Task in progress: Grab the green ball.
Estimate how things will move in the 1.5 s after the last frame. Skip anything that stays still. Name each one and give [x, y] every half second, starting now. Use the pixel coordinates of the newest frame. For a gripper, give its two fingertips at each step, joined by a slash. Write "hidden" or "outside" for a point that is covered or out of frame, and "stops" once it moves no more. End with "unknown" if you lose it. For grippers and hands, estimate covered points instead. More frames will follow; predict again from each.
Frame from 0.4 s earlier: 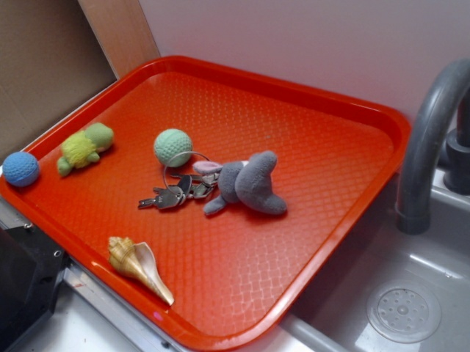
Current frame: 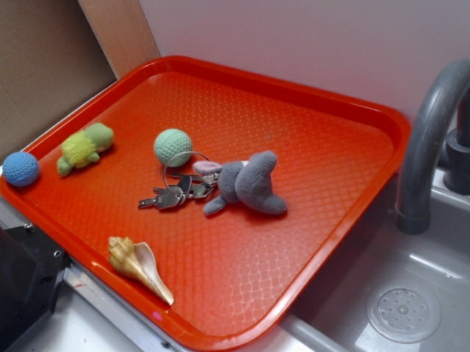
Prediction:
robot's right gripper: outside [69, 98]/[123, 96] [135, 147]/[184, 136] [168, 155]/[215, 146]

